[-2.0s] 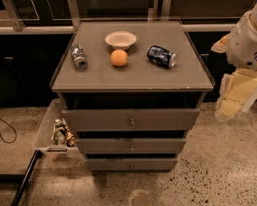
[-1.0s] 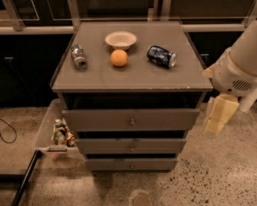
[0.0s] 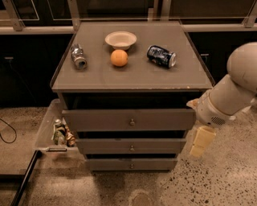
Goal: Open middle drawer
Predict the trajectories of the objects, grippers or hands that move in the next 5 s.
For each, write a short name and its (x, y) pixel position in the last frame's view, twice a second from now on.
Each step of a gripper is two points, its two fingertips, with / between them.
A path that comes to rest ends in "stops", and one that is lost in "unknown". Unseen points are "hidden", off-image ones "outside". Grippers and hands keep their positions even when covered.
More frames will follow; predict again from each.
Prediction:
robot gripper: (186, 105)/(194, 158) (183, 110)/(190, 163) (176, 119)/(184, 169) (173, 124)/(183, 173) (173, 127)/(182, 175) (172, 129)/(180, 176) (171, 130)/(177, 177) (165, 134)/(171, 179) (158, 136)/(165, 178) (156, 134)/(163, 176) (155, 133)/(161, 174)

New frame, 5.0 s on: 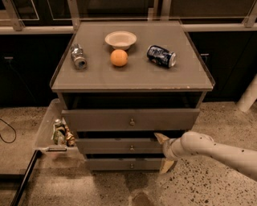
robot gripper: (155, 133)/(161, 174) (154, 132)/(161, 173) (153, 131)/(159, 170) (155, 131)/(160, 169) (157, 131)/(162, 169) (157, 132)/(161, 166) (157, 134)/(157, 157) (157, 137)/(157, 153) (157, 138)/(157, 153) (157, 137)/(159, 161) (157, 136)/(157, 158)

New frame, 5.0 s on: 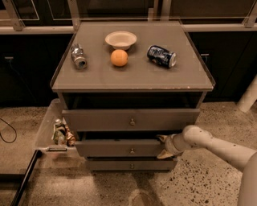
gray middle drawer: (131, 144) (131, 146) (131, 147) (131, 148) (131, 149) (131, 150) (131, 150) (131, 150) (131, 150) (131, 152) (131, 153)
robot gripper: (157, 136)/(157, 158) (157, 139)/(157, 158) (157, 142)/(157, 158) (157, 145)/(157, 159) (157, 146)/(157, 160) (157, 148)/(158, 162) (157, 148)/(157, 162) (157, 147)/(157, 161) (157, 148)/(158, 162) (158, 151)/(158, 164) (158, 153)/(159, 167)

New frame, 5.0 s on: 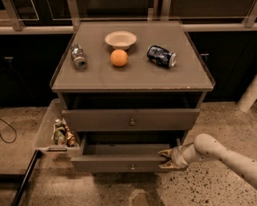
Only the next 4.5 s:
gray middle drawer: (131, 153) (131, 154) (131, 154) (131, 155) (131, 156) (131, 161) stops
robot gripper: (158, 153)/(159, 167) (159, 155)/(159, 168) (159, 154)/(159, 168) (160, 157)/(162, 173) (162, 158)/(168, 183) (167, 169)/(169, 184) (168, 170)/(169, 185) (167, 168)/(171, 187) (165, 163)/(174, 192) (164, 159)/(177, 196)

